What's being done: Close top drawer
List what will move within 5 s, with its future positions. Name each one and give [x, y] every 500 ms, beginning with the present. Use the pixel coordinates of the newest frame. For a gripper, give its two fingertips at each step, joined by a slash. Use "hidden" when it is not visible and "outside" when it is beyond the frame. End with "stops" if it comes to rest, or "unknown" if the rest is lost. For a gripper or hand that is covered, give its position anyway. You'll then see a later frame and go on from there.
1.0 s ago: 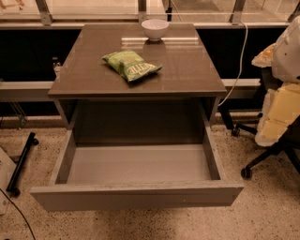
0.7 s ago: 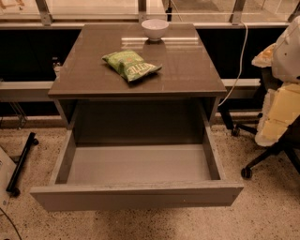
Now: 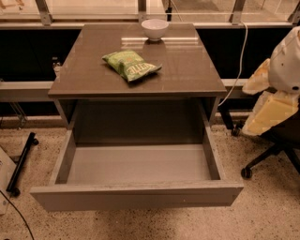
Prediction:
grey top drawer: [138, 157] [138, 157] [138, 157] [138, 157] [138, 157] [138, 157] [138, 151] [138, 151] [138, 148] [138, 144] [138, 140]
robot gripper with yellow fingers: [244, 90]/[246, 132] [229, 123]/[231, 137] [222, 145]/[222, 150] [219, 153]/[219, 158] [214, 170]/[214, 175] [214, 192]/[214, 197] [211, 198]/[212, 203] [209, 194]/[210, 199] [198, 183]/[198, 187] [192, 175]/[192, 180] [186, 168]/[186, 173]

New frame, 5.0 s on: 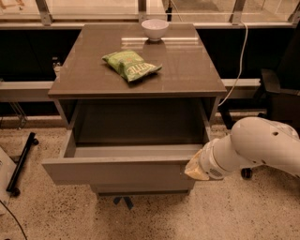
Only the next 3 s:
grey top drawer: [138, 140] [138, 139] [138, 135] [138, 129] [138, 127] [137, 124] [138, 123]
robot gripper with yellow fingers: [186, 168]/[186, 173] [180, 166]/[179, 171] [171, 159]/[170, 163] [167, 151]/[167, 155] [162, 143]/[161, 148] [157, 139]/[155, 144] [158, 137]/[155, 145]

